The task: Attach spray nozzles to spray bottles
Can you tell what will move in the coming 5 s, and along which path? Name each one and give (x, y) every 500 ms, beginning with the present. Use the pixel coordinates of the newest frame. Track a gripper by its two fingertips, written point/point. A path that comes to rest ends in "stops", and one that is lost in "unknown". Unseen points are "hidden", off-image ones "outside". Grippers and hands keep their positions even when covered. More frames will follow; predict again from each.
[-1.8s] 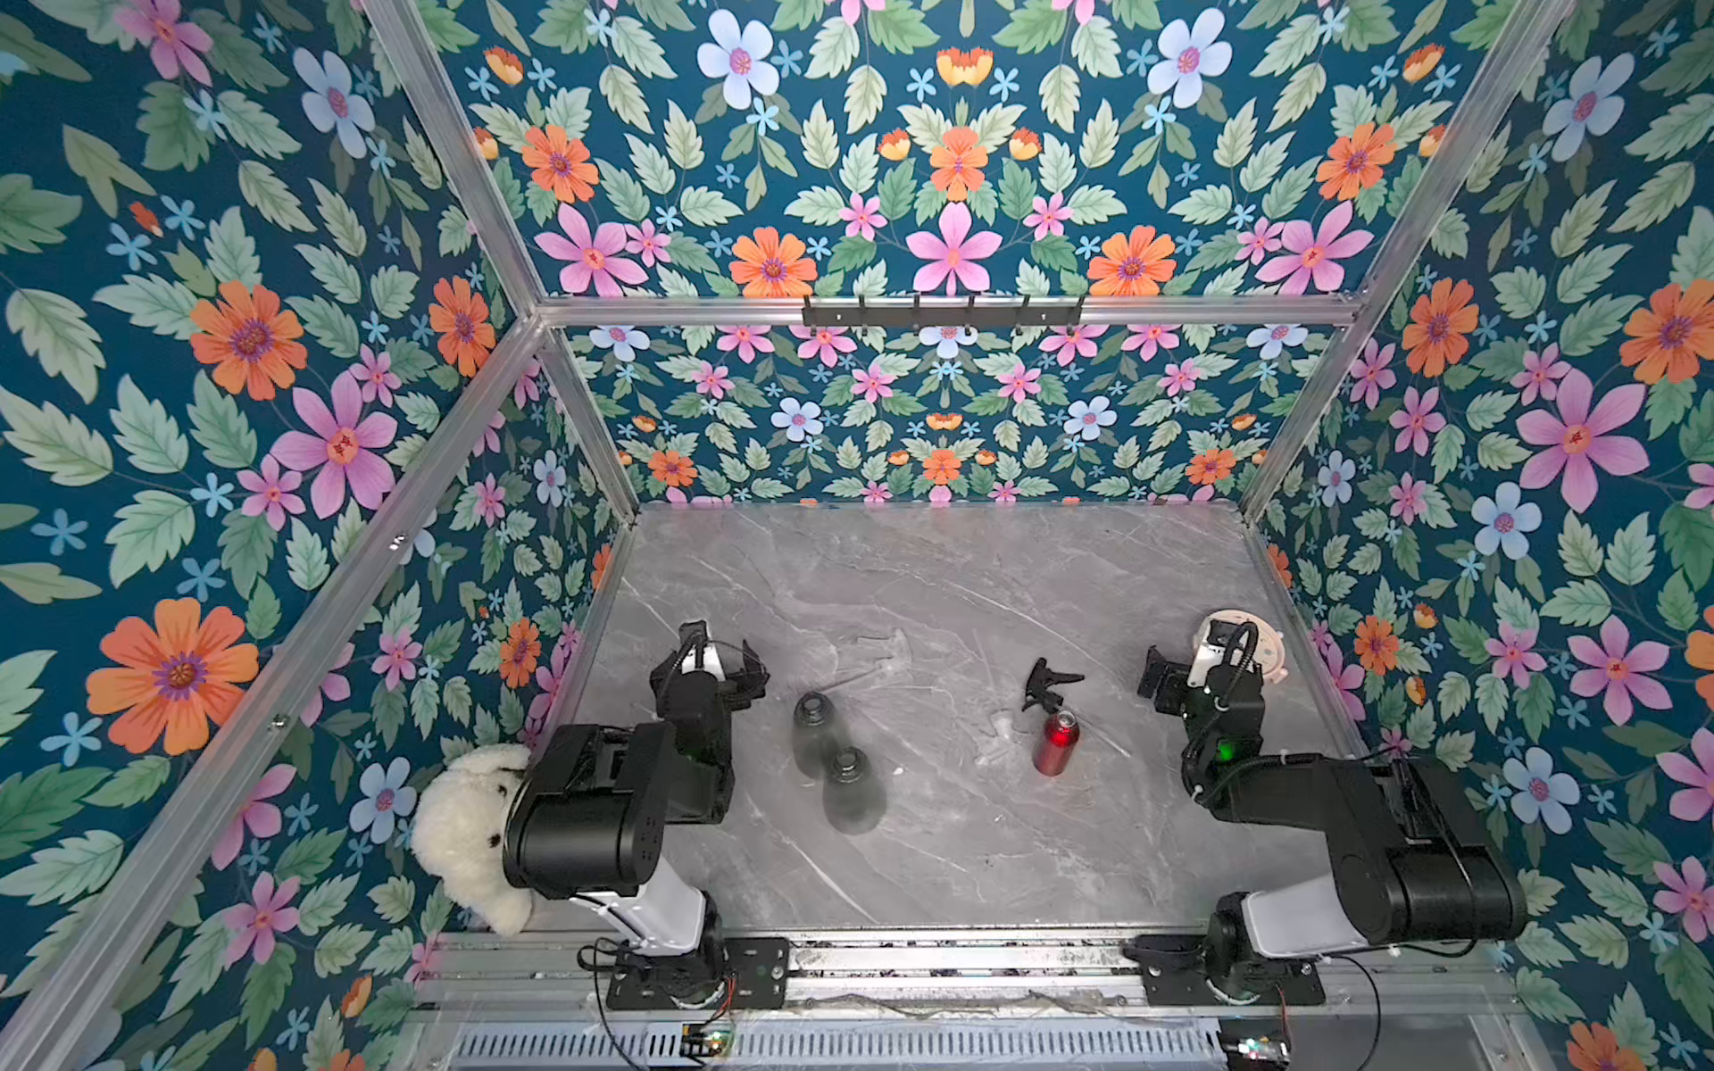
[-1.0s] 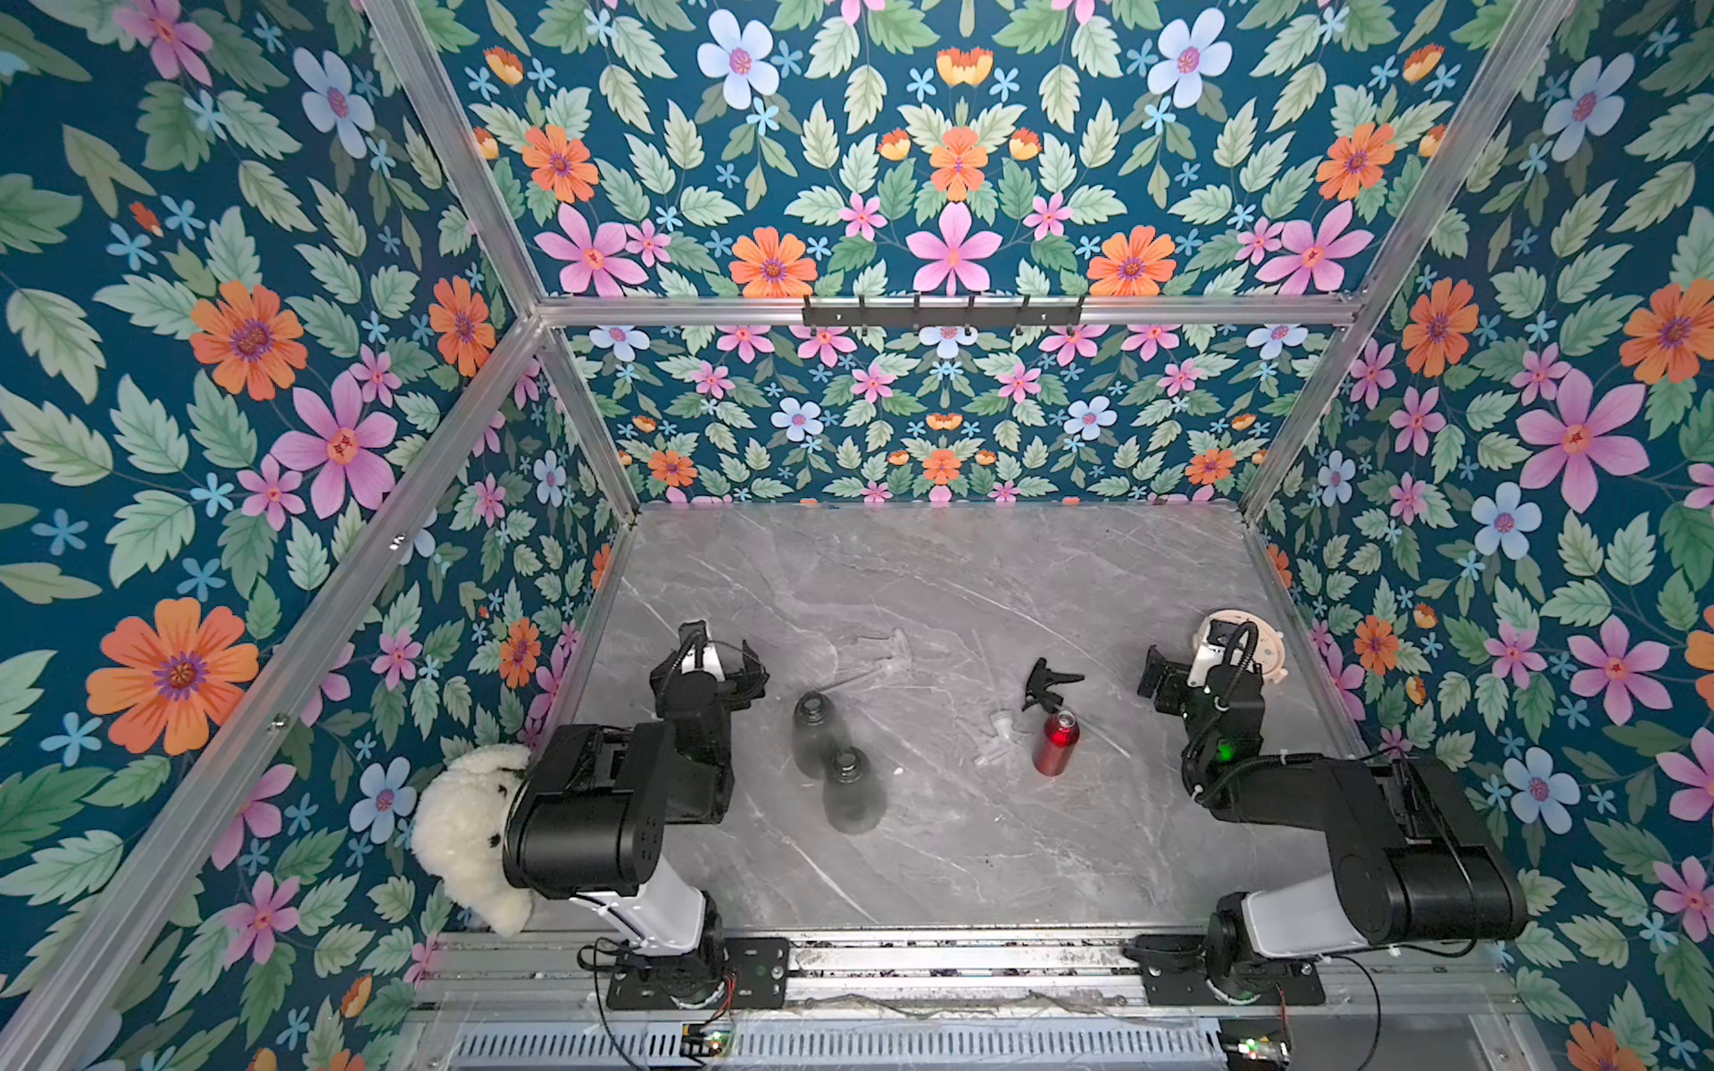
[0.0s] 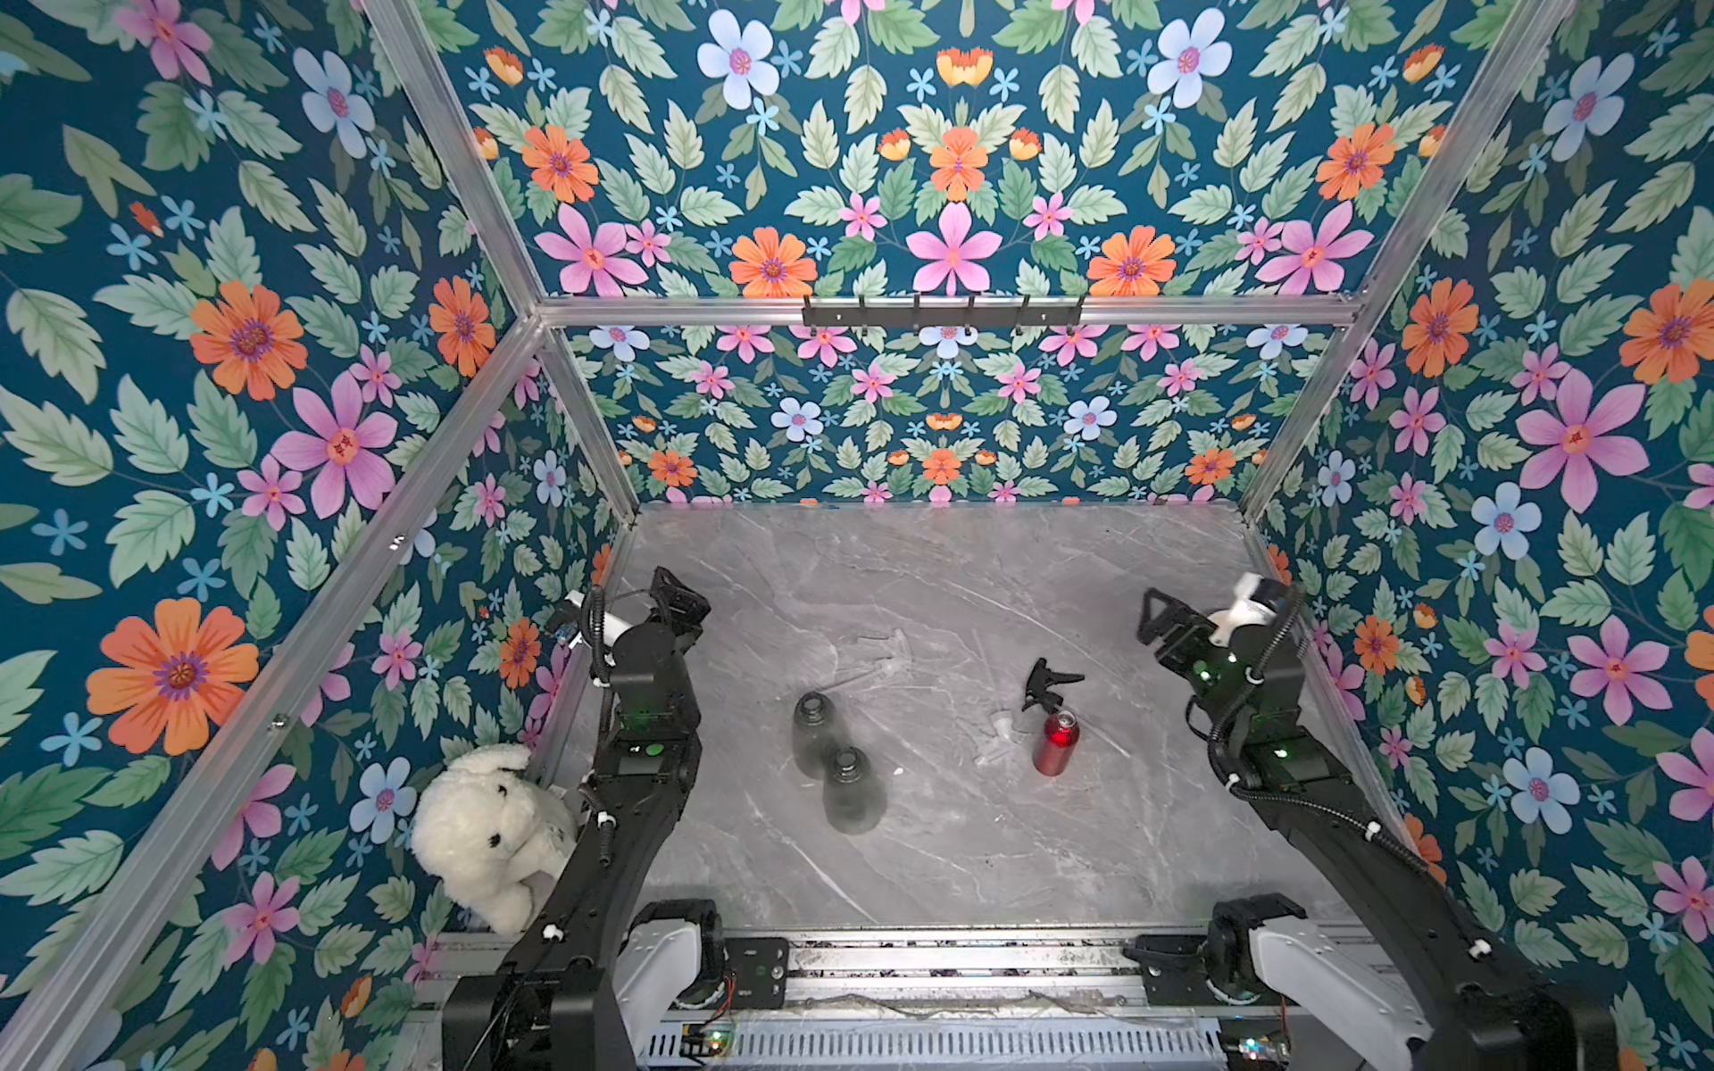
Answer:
smoky translucent spray bottle: (854, 790) (854, 790) (854, 790) (854, 790) (858, 783) (926, 738) (986, 726) (993, 741) (972, 750) (960, 750) (952, 749)
left gripper: (661, 568)/(675, 592) (711, 580)/(692, 589) (726, 611)/(705, 624) (732, 615)/(708, 628) (743, 609)/(717, 624) (815, 627)/(772, 623) (914, 717)/(878, 673) (976, 794)/(948, 725) (984, 807)/(954, 738) stops
right gripper: (1141, 637)/(1152, 592) (878, 717)/(915, 695) (828, 789)/(867, 761) (832, 784)/(864, 762) (842, 776)/(870, 756) (912, 717)/(941, 697) (975, 694)/(1000, 672) (983, 704)/(1003, 678) (957, 710)/(977, 683) (943, 710)/(963, 683) (931, 712)/(955, 681)

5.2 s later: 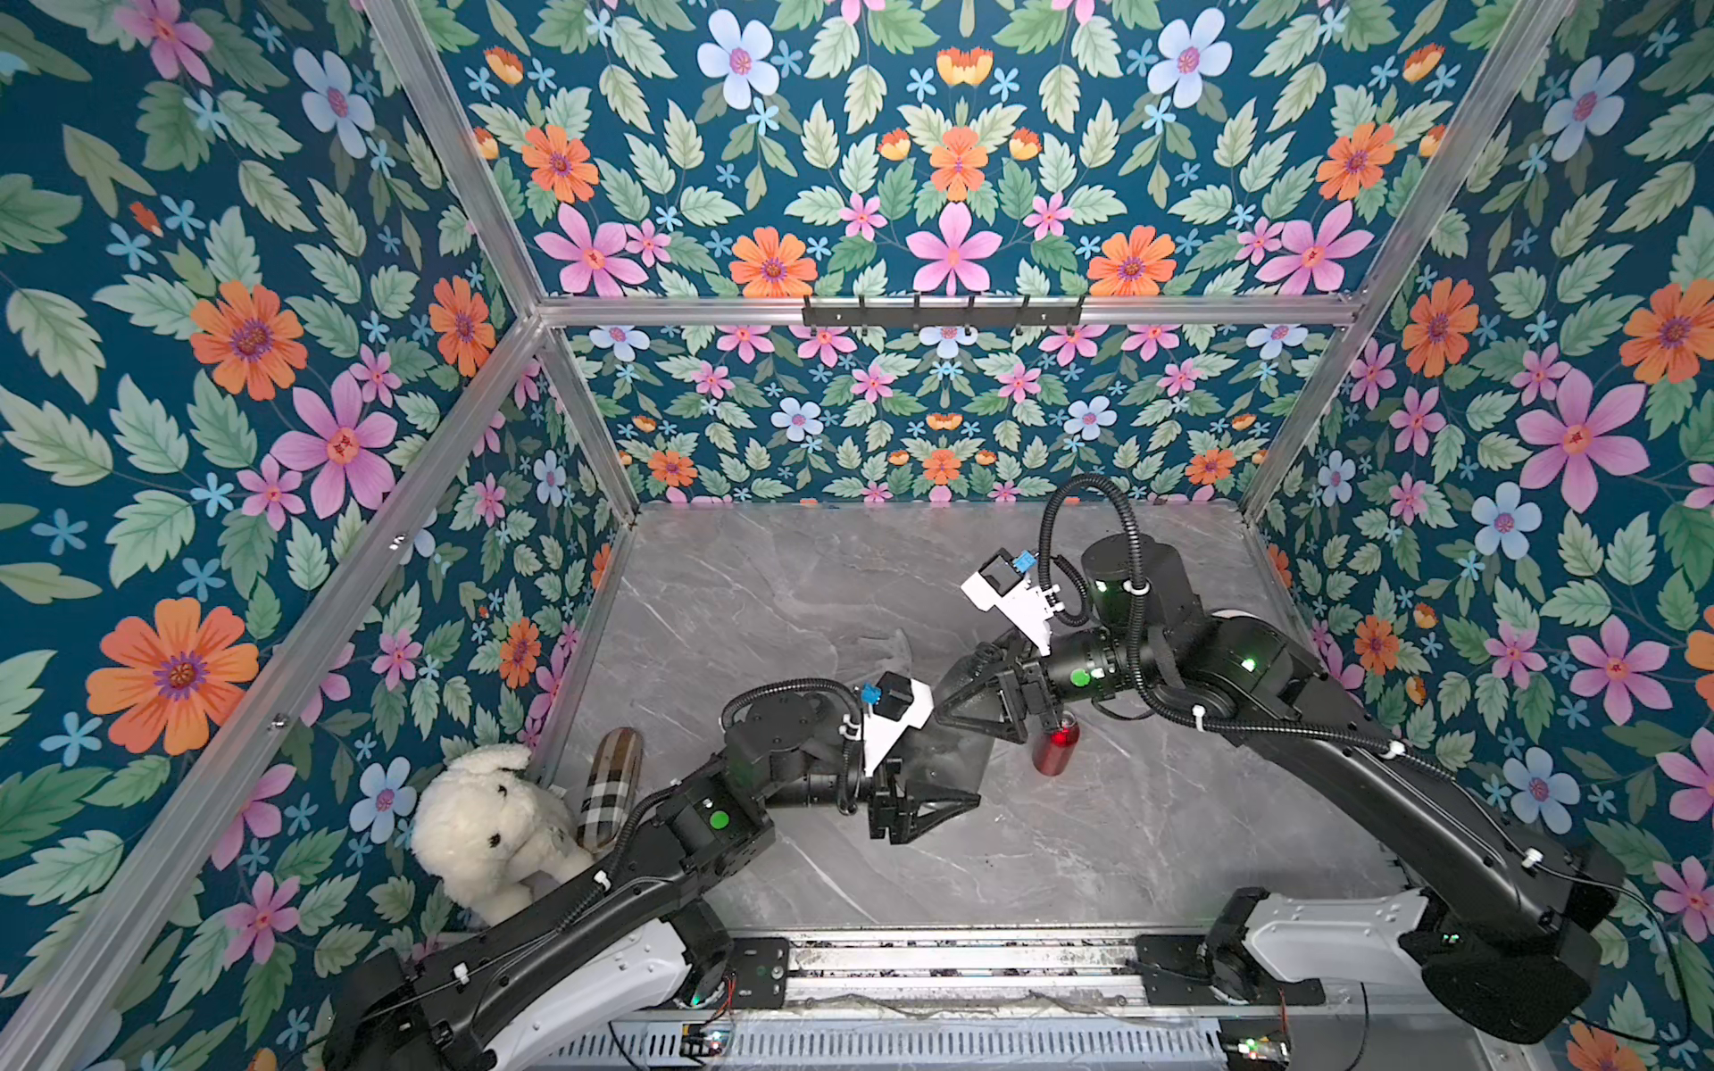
smoky translucent spray bottle: (953, 747) (915, 707) (890, 688) (876, 683) (868, 683) (870, 688) (870, 688) (866, 683) (865, 670) (864, 654) (832, 646)
translucent white spray nozzle: hidden (1002, 718) (1002, 718) (1002, 718) (1002, 718) (1002, 718) (1000, 719) (984, 700) (993, 595) (997, 561) (970, 645)
left gripper: (977, 798)/(956, 736) (952, 770)/(916, 726) (934, 753)/(891, 715) (924, 743)/(875, 709) (916, 742)/(865, 707) (919, 744)/(868, 710) (918, 744)/(867, 709) (915, 737)/(863, 704) (915, 716)/(857, 689) (912, 684)/(850, 668) (887, 666)/(823, 662)
right gripper: (929, 715)/(956, 677) (988, 624)/(998, 610) (955, 624)/(959, 616) (921, 662)/(924, 648) (918, 669)/(920, 653) (954, 739)/(943, 718) (961, 741)/(948, 723) (962, 694)/(955, 681) (989, 562)/(992, 550) (1012, 526)/(1014, 512) (979, 619)/(979, 604)

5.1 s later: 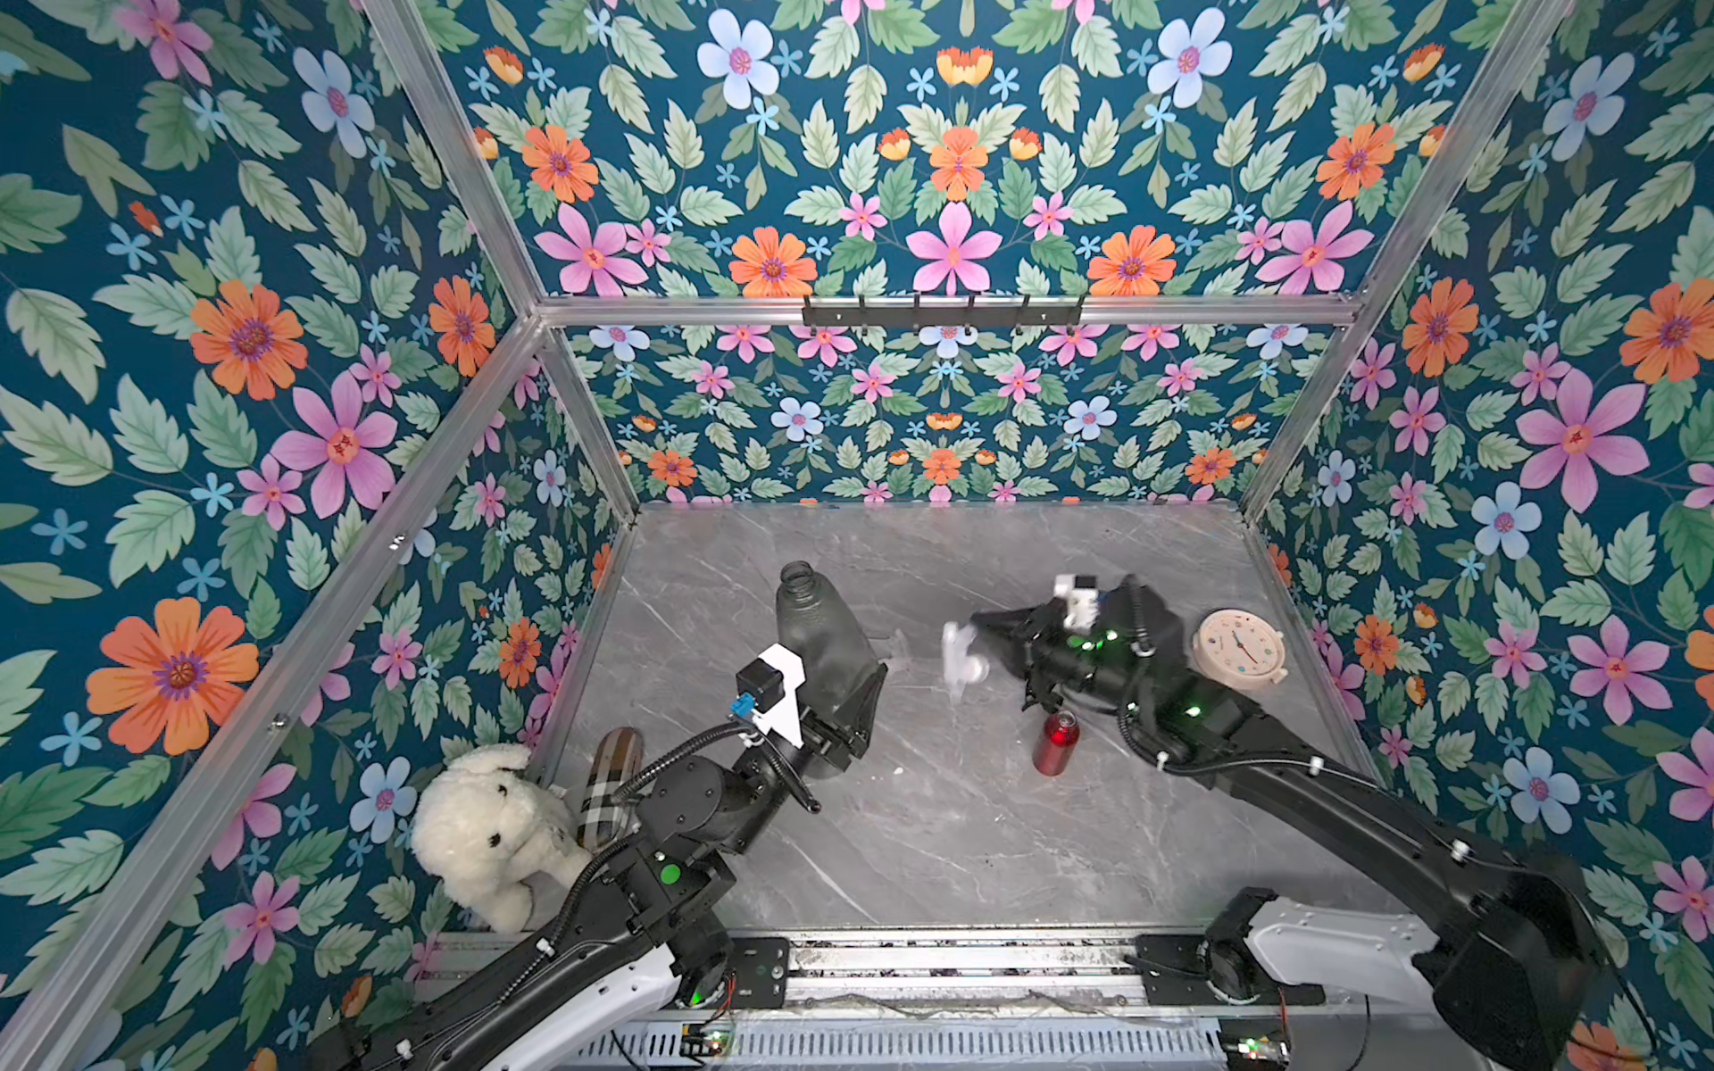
translucent white spray nozzle: (967, 656) (923, 748) (932, 752) (932, 752) (932, 752) (932, 752) (946, 810) stops
right gripper: (975, 632)/(975, 616) (926, 734)/(927, 721) (923, 734)/(920, 721) (927, 751)/(928, 736) (932, 787)/(923, 770) (956, 763)/(943, 745) (959, 821)/(943, 800) (961, 851)/(945, 832) (945, 864)/(927, 845) (939, 852)/(921, 832) (942, 832)/(926, 808)

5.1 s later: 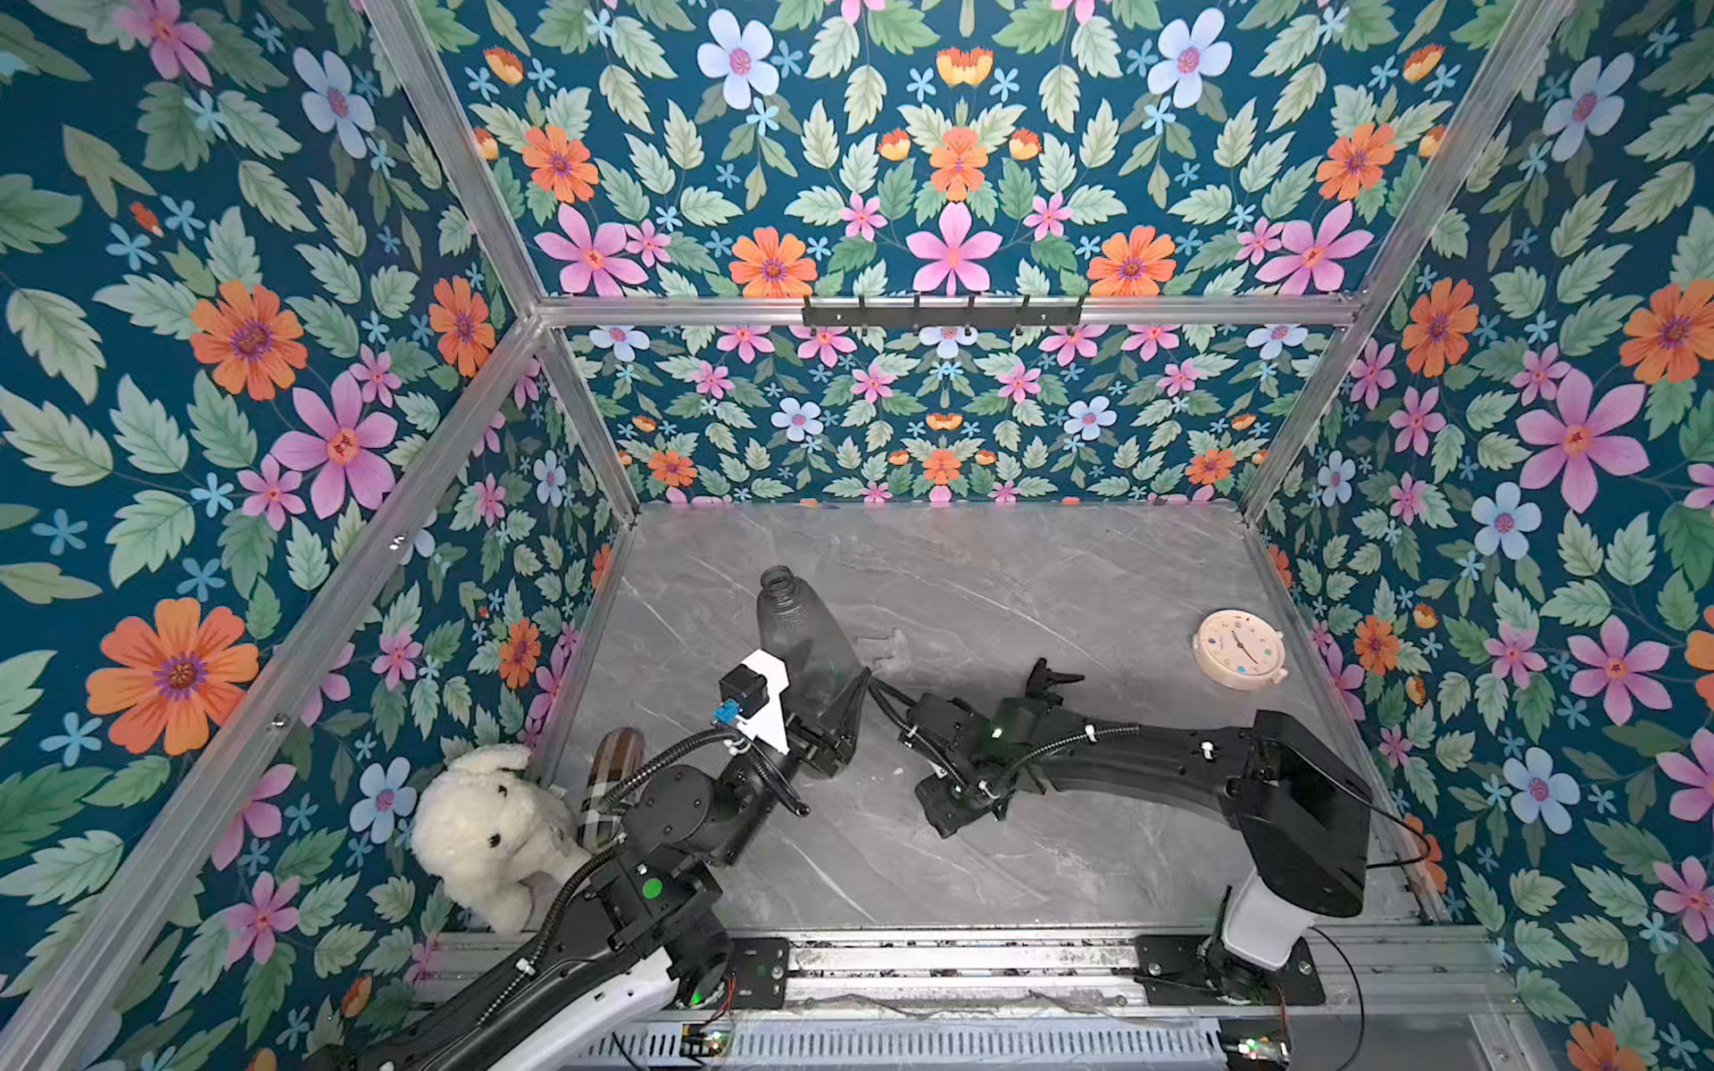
smoky translucent spray bottle: (809, 648) (809, 648) (809, 648) (809, 648) (844, 667) (879, 687) (886, 691) (893, 699) (890, 702) (886, 694) (882, 685)
translucent white spray nozzle: (937, 806) (937, 806) (937, 806) (937, 806) (939, 634) (940, 463) (921, 446) (910, 463) (910, 464) (899, 505) (884, 557)
left gripper: (868, 669)/(804, 667) (868, 669)/(804, 667) (868, 669)/(804, 667) (868, 669)/(804, 667) (898, 696)/(835, 684) (929, 723)/(867, 701) (935, 728)/(873, 704) (939, 733)/(880, 711) (938, 734)/(877, 712) (936, 725)/(874, 706) (935, 714)/(871, 698)
right gripper: (943, 827)/(927, 803) (940, 846)/(921, 825) (941, 839)/(923, 817) (943, 833)/(924, 809) (927, 664)/(925, 643) (911, 494)/(926, 478) (889, 484)/(907, 468) (877, 505)/(898, 489) (878, 507)/(899, 491) (872, 546)/(895, 529) (864, 595)/(888, 577)

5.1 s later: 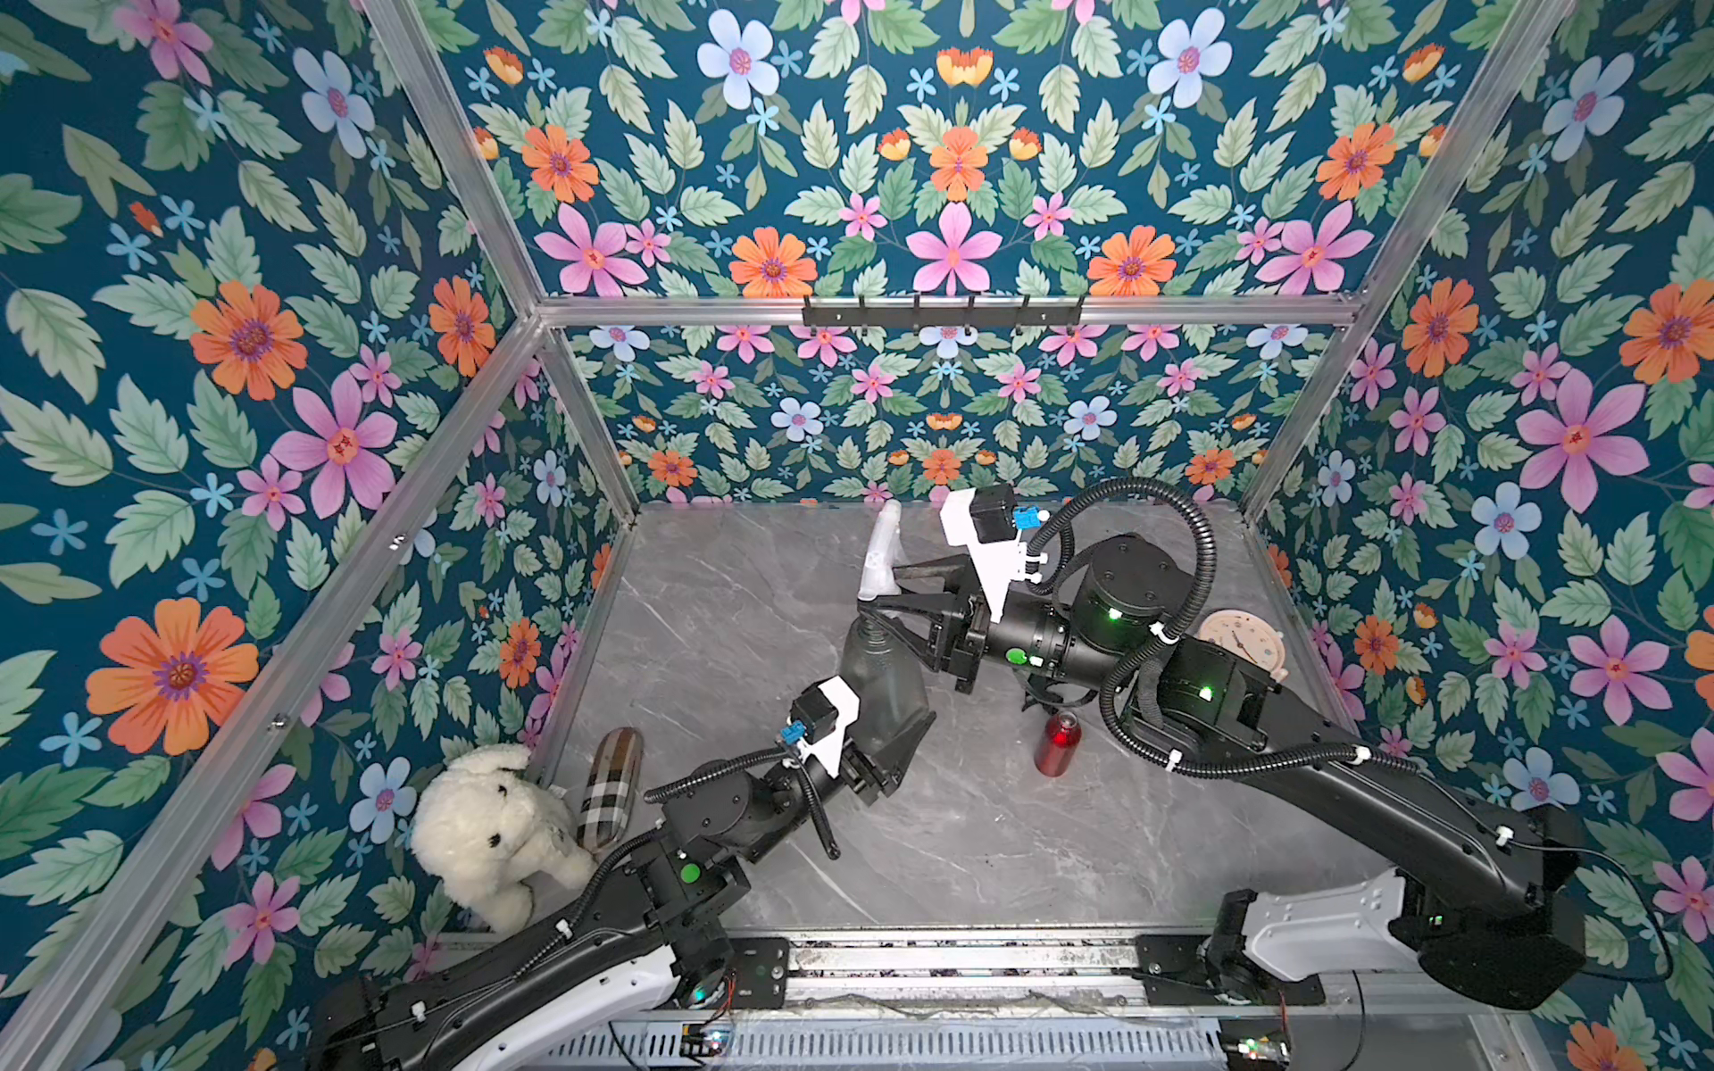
smoky translucent spray bottle: (881, 683) (881, 689) (881, 695) (882, 699) (884, 697) (886, 696) (876, 696) (873, 702) (892, 720) (905, 733) (910, 727)
translucent white spray nozzle: (881, 568) (877, 572) (875, 577) (882, 584) (888, 588) (895, 592) (888, 590) (885, 596) (916, 619) (937, 633) (945, 625)
left gripper: (935, 712)/(870, 696) (935, 717)/(870, 701) (934, 721)/(870, 705) (932, 725)/(868, 709) (933, 724)/(869, 707) (935, 723)/(870, 704) (928, 721)/(864, 704) (927, 726)/(861, 710) (943, 749)/(879, 727) (955, 765)/(892, 738) (958, 759)/(897, 733)
right gripper: (862, 605)/(886, 586) (861, 614)/(885, 592) (861, 623)/(885, 599) (866, 631)/(890, 606) (868, 639)/(892, 608) (870, 648)/(895, 610) (873, 663)/(892, 599) (936, 660)/(960, 586) (972, 630)/(984, 550) (964, 621)/(965, 545) (948, 639)/(946, 575)

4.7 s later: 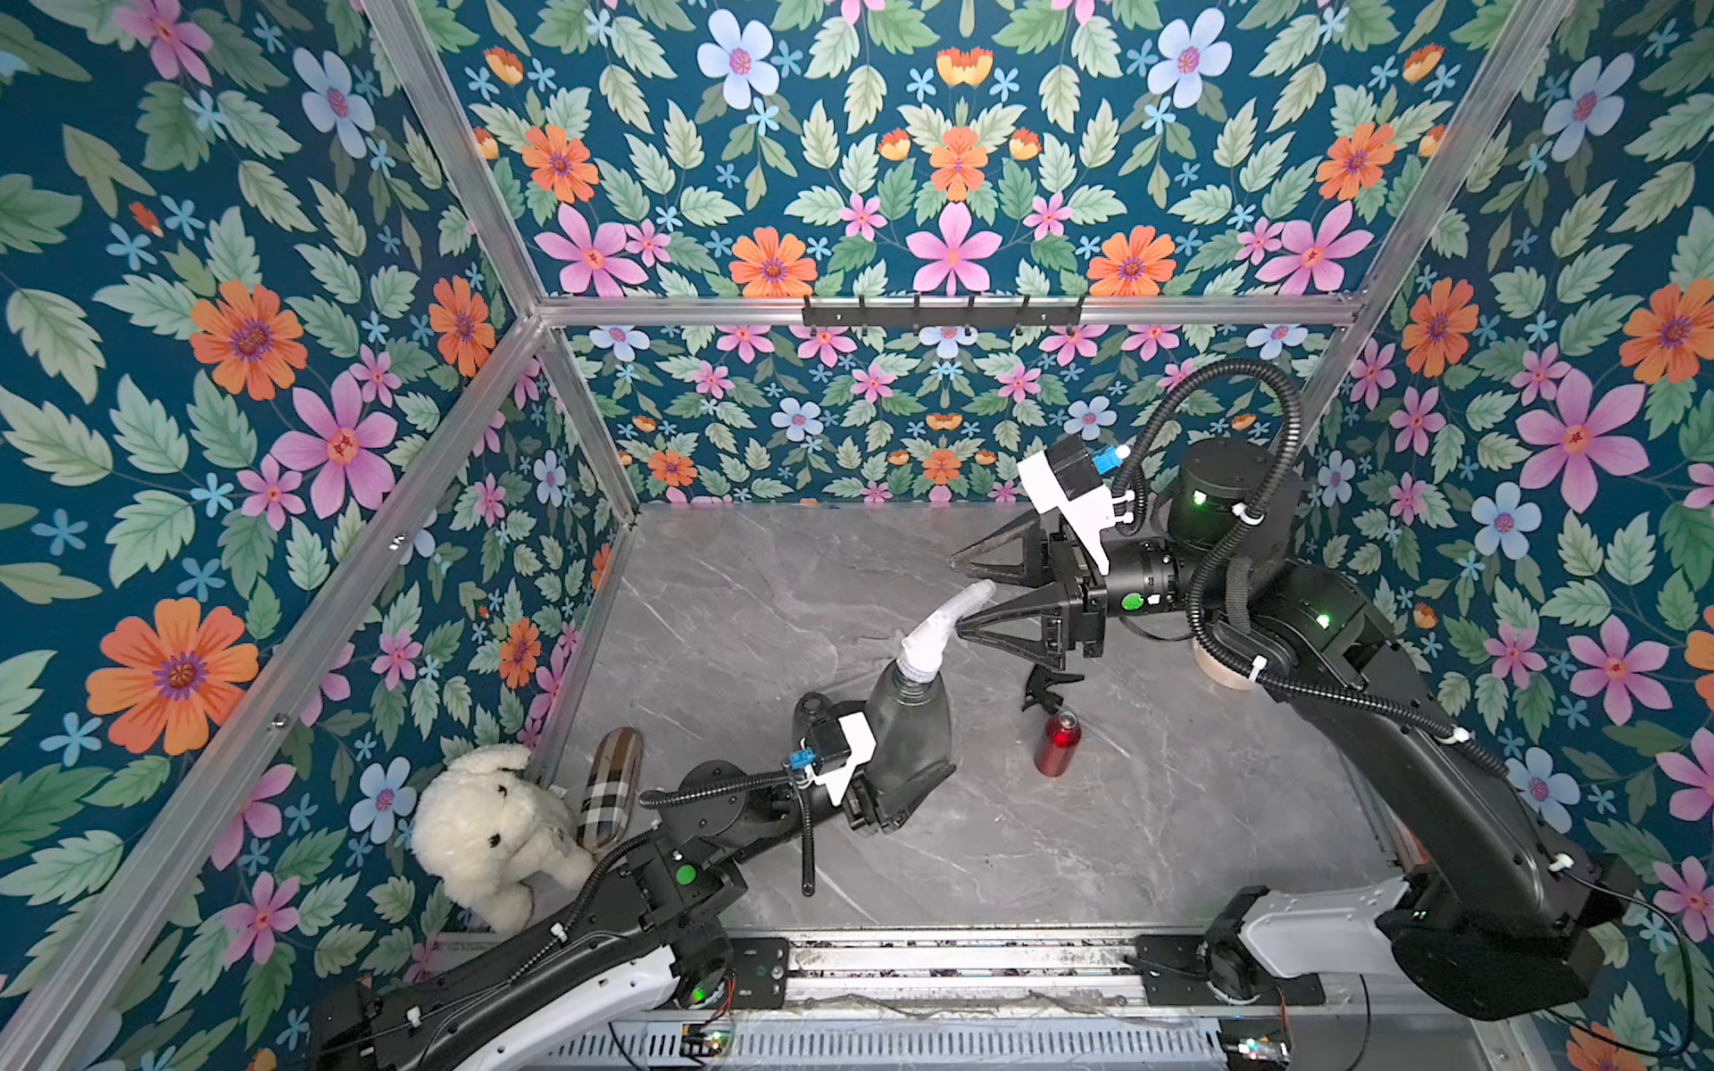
smoky translucent spray bottle: (905, 734) (913, 723) (919, 718) (916, 715) (908, 703) (900, 691) stops
translucent white spray nozzle: (937, 635) (951, 619) (945, 621) (935, 621) (922, 610) (910, 597) (900, 586) stops
left gripper: (956, 766)/(892, 739) (959, 755)/(900, 728) (961, 752)/(905, 723) (956, 750)/(903, 720) (951, 731)/(895, 709) (945, 712)/(886, 699) stops
right gripper: (956, 627)/(956, 554) (943, 648)/(940, 589) (935, 635)/(935, 597) (921, 629)/(921, 605) (904, 615)/(910, 594) (889, 600)/(900, 581) (873, 592)/(889, 576) (873, 610)/(895, 594) (865, 608)/(889, 592) (860, 610)/(889, 594) (865, 624)/(892, 605)

